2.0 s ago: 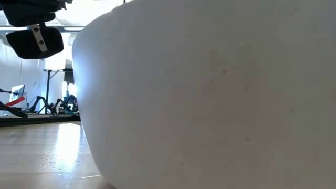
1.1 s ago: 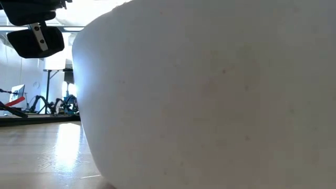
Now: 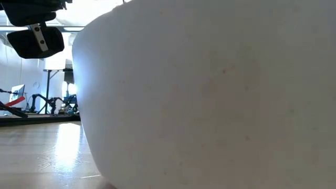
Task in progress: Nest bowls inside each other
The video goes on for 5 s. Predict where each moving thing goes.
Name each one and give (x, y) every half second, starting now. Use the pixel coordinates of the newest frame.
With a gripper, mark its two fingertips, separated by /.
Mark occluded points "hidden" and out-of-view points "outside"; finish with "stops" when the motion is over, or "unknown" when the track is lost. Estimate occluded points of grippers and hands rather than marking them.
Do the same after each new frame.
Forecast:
white bowl: (226, 93) (226, 93) (226, 93) (226, 93) (228, 88) (235, 73) (242, 59) (217, 27) (194, 16) (178, 32) (177, 40)
right gripper: outside outside outside outside outside outside outside outside (207, 22)/(209, 28) (187, 36)/(189, 41) (182, 42)/(184, 47)

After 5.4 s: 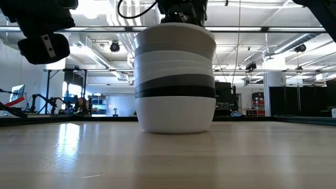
right gripper: (179, 47)/(180, 52) (178, 45)/(180, 53) (177, 42)/(181, 52) (177, 45)/(181, 54) (176, 26)/(182, 41) outside outside outside outside outside outside

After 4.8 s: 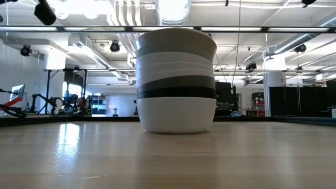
left gripper: outside outside outside outside outside outside outside outside outside (82, 24)/(83, 26) (85, 34)/(86, 36)
right gripper: outside outside outside outside outside outside outside outside outside (261, 31)/(261, 33) (259, 45)/(259, 47)

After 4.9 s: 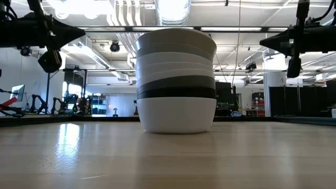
left gripper: (85, 32)/(86, 34) (84, 41)/(85, 44) (85, 51)/(85, 53) (86, 62)/(87, 64) (87, 67)/(87, 69) stops

